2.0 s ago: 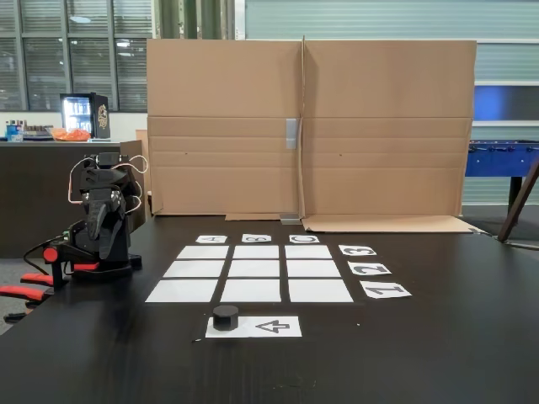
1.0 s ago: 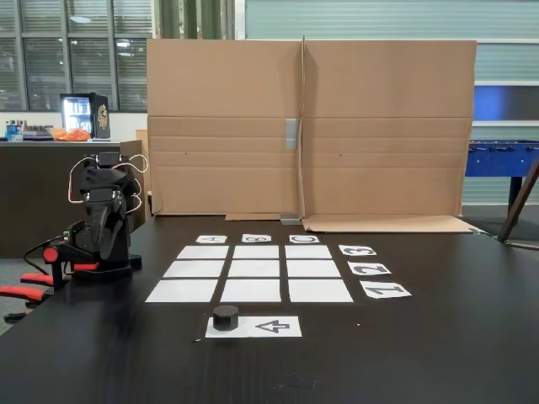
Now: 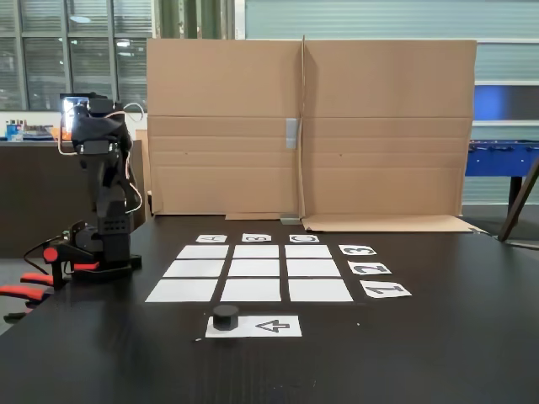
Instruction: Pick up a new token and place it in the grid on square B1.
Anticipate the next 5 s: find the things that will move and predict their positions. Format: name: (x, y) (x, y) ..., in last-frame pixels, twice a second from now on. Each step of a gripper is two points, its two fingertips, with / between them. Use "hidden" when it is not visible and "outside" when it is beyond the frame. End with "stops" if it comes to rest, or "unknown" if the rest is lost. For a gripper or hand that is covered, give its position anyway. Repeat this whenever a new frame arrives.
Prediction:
black robot gripper: (101, 214)/(93, 196) (123, 208)/(125, 194) (160, 237)/(173, 232) (189, 272)/(205, 273) (200, 282)/(220, 285) (211, 293)/(235, 296) (214, 301)/(239, 307) (216, 310)/(241, 316) (217, 315)/(242, 323) (217, 317)/(241, 324) (217, 318)/(237, 325)

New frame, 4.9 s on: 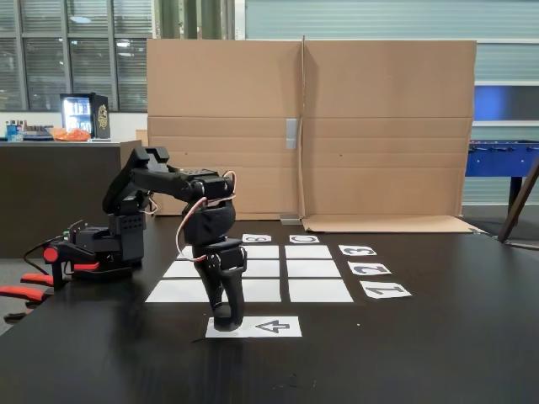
black cylindrical token: (227, 318) (224, 314) (221, 301) (219, 258) (237, 229) (244, 233) (241, 256) (242, 271) (244, 281) (248, 283) (251, 284)
black robot gripper: (217, 318)/(238, 325) (216, 316)/(235, 322) (213, 304)/(232, 309) (211, 262)/(231, 263) (229, 236)/(247, 235) (235, 237)/(255, 238) (232, 258)/(251, 262) (233, 271)/(253, 276) (235, 281)/(255, 287) (238, 284)/(259, 289) (241, 285)/(262, 290)

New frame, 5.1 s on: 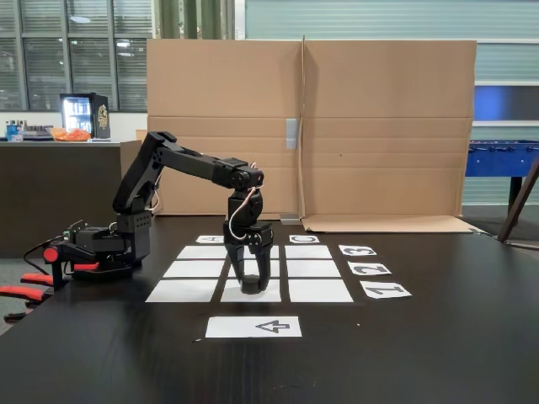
black robot gripper: (242, 285)/(263, 290) (242, 285)/(264, 290) (242, 285)/(277, 290) (239, 264)/(274, 266) (235, 222)/(268, 216) (207, 183)/(232, 162) (170, 162)/(184, 131) (128, 166)/(129, 136) (104, 172)/(99, 155) (97, 154)/(92, 141) (86, 198)/(80, 189)

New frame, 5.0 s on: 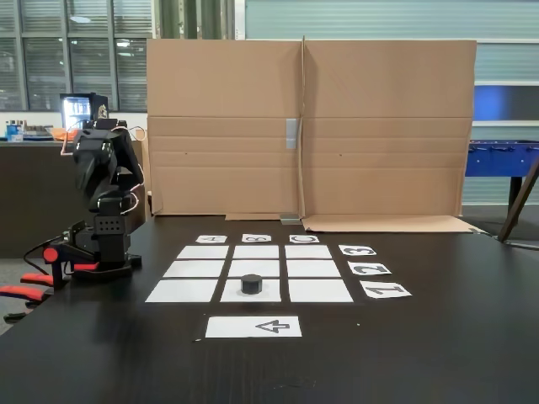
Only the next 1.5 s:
black robot gripper: (86, 198)/(80, 189) (90, 245)/(86, 240) (91, 265)/(89, 263) (91, 267)/(89, 264)

